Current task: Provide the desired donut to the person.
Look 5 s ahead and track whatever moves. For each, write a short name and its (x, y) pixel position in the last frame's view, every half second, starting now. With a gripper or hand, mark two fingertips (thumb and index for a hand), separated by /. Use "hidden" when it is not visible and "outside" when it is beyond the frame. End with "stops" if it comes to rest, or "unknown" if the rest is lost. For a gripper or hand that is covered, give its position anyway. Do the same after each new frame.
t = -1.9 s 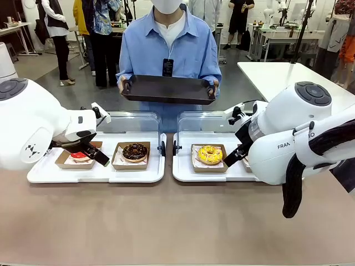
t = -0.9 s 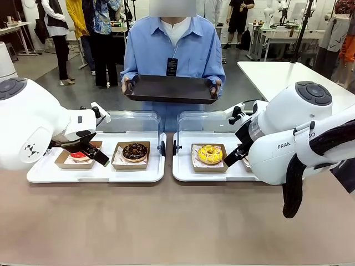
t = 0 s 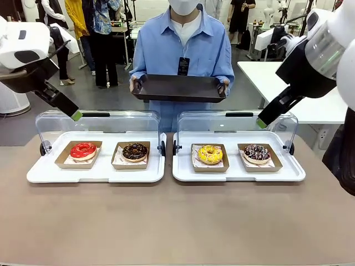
hand on the left: (136, 79)/(136, 90) (134, 78)/(135, 89) (131, 79)/(132, 88) (129, 78)/(131, 88) (130, 78)/(131, 88) (131, 78)/(132, 88) (132, 77)/(133, 88) (128, 69)/(126, 81) (125, 70)/(119, 84) (127, 88)/(123, 107) (124, 90)/(122, 109)
hand on the right: (225, 81)/(221, 91) (223, 80)/(219, 90) (219, 78)/(215, 89) (214, 75)/(213, 87) (212, 76)/(214, 87) (213, 77)/(214, 87) (214, 76)/(215, 87) (216, 73)/(217, 85) (216, 71)/(217, 83) (214, 71)/(215, 82) (209, 72)/(211, 83)
robot's left gripper: (78, 117)/(57, 101) (80, 122)/(59, 107) (54, 115)/(44, 103) (24, 101)/(32, 90) (9, 104)/(17, 91) (10, 114)/(17, 99) stops
robot's right gripper: (285, 106)/(261, 124) (281, 111)/(258, 128) (304, 99)/(297, 109) (295, 92)/(302, 103) (307, 100)/(315, 112) (327, 95)/(334, 108) (331, 96)/(338, 109) stops

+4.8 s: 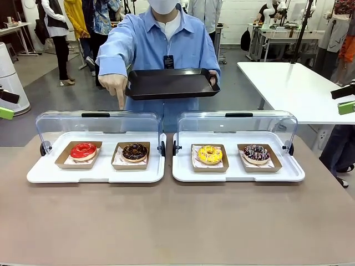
hand on the left: (124, 90)/(122, 109) (122, 90)/(121, 109) (125, 91)/(124, 109) (128, 91)/(127, 109) stops
hand on the right: (210, 71)/(212, 83) (207, 72)/(210, 84) (210, 73)/(213, 84) (215, 73)/(217, 85) stops
robot's left gripper: (12, 116)/(19, 100) (12, 116)/(18, 100) (34, 135)/(49, 118) (76, 156)/(92, 145) (98, 161)/(108, 146) (98, 166)/(107, 150) (98, 164)/(108, 148) (107, 167)/(116, 149) (110, 173)/(118, 155) stops

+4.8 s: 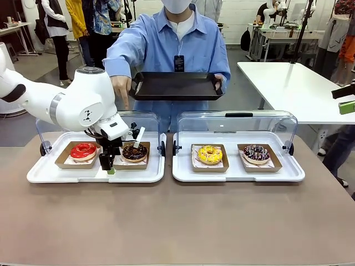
chocolate donut in a brown paper box: (131, 155) (131, 155) (131, 155) (132, 154) (133, 154) (133, 151) (132, 134) (132, 107) (131, 86) stops
hand on the left: (129, 91)/(128, 109) (129, 91)/(128, 109) (129, 91)/(128, 109) (128, 91)/(126, 109) (128, 91)/(126, 109) (130, 85)/(128, 98) (133, 79)/(130, 90) (135, 77)/(131, 89) (134, 78)/(130, 89) (127, 86)/(124, 96) (120, 94)/(119, 102)
hand on the right: (215, 75)/(217, 87) (216, 75)/(217, 87) (216, 75)/(217, 87) (216, 75)/(217, 87) (216, 75)/(218, 87) (218, 77)/(219, 88) (219, 77)/(220, 89) (219, 77)/(221, 89) (220, 78)/(221, 90) (218, 82)/(221, 95) (216, 87)/(220, 100)
robot's left gripper: (112, 173)/(118, 156) (113, 173)/(119, 156) (118, 172)/(121, 163) (120, 171)/(122, 165) (121, 167)/(121, 167) (122, 167)/(122, 166) (115, 134)/(115, 134) (116, 94)/(116, 93) (118, 92)/(118, 91) stops

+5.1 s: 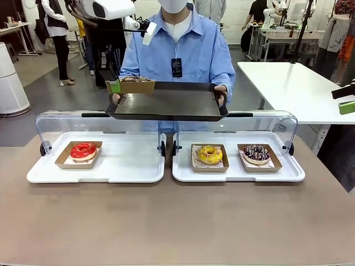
chocolate donut in a brown paper box: (130, 85) (134, 86) (137, 86) (137, 88) (138, 93) (138, 93) (137, 94) (136, 95) (136, 94) (141, 89) (144, 89)
hand on the left: (118, 95)/(118, 104) (118, 93)/(117, 102) (117, 91)/(117, 100) (117, 90)/(117, 99) (117, 89)/(118, 99) (117, 89)/(118, 98) (117, 88)/(117, 98) (118, 85)/(116, 98) (118, 83)/(115, 96) (125, 79)/(121, 91) (128, 80)/(125, 92)
hand on the right: (215, 88)/(220, 101) (215, 87)/(220, 100) (215, 85)/(220, 99) (215, 84)/(220, 97) (215, 84)/(221, 96) (214, 83)/(220, 96) (213, 83)/(218, 97) (212, 84)/(218, 97) (211, 83)/(218, 96) (213, 79)/(218, 91) (213, 79)/(218, 91)
robot's left gripper: (118, 91)/(118, 91) (123, 91)/(123, 91) (127, 91)/(127, 91) (126, 93)/(127, 92) (123, 97)/(128, 87) (122, 97)/(128, 86) (122, 96)/(127, 85) (107, 88)/(115, 77) (65, 104)/(77, 88) (65, 108)/(77, 92) (65, 107)/(77, 91)

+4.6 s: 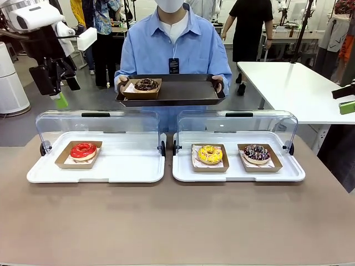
hand on the left: (126, 79)/(123, 90) (129, 81)/(126, 92) (131, 82)/(129, 93) (134, 84)/(131, 95) (135, 84)/(132, 94) (136, 83)/(131, 94) (135, 83)/(131, 93) (135, 82)/(130, 92) (134, 82)/(128, 92) (132, 81)/(126, 91) (130, 81)/(124, 91)
hand on the right: (213, 78)/(219, 90) (212, 79)/(218, 91) (212, 81)/(217, 92) (211, 83)/(216, 93) (211, 83)/(215, 93) (213, 78)/(217, 87) (215, 70)/(220, 78) (218, 63)/(223, 68) (215, 68)/(220, 75) (210, 81)/(213, 94) (204, 94)/(206, 112)
robot's left gripper: (65, 107)/(77, 91) (65, 107)/(77, 91) (26, 92)/(37, 76) outside outside stops
robot's right gripper: (333, 96)/(340, 109) (333, 96)/(340, 109) (333, 96)/(340, 109) (333, 96)/(340, 109) (333, 96)/(340, 109) (333, 96)/(340, 109) (333, 96)/(340, 109) (333, 96)/(340, 109) (333, 96)/(340, 109) (333, 96)/(340, 109) (315, 92)/(323, 105)

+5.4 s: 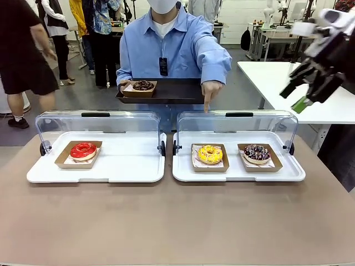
chocolate donut in a brown paper box: (140, 89) (138, 89) (138, 89) (143, 89) (145, 88) stops
hand on the left: (130, 81)/(124, 90) (128, 81)/(122, 91) (128, 81)/(122, 91) (133, 81)/(126, 90) (135, 80)/(129, 90) stops
hand on the right: (204, 95)/(206, 112) (203, 92)/(205, 110) (202, 91)/(205, 110) (206, 89)/(208, 108) (207, 89)/(208, 107) (206, 89)/(207, 107) (205, 89)/(207, 107) (205, 89)/(206, 107) (205, 88)/(206, 107) stops
robot's right gripper: (281, 98)/(293, 112) (256, 111)/(262, 126) (249, 117)/(253, 133) (250, 115)/(254, 131) (240, 119)/(244, 134) (217, 131)/(220, 147) (210, 141)/(213, 156) (212, 137)/(214, 152) (211, 137)/(213, 153) (215, 148)/(218, 165) (216, 154)/(220, 172)

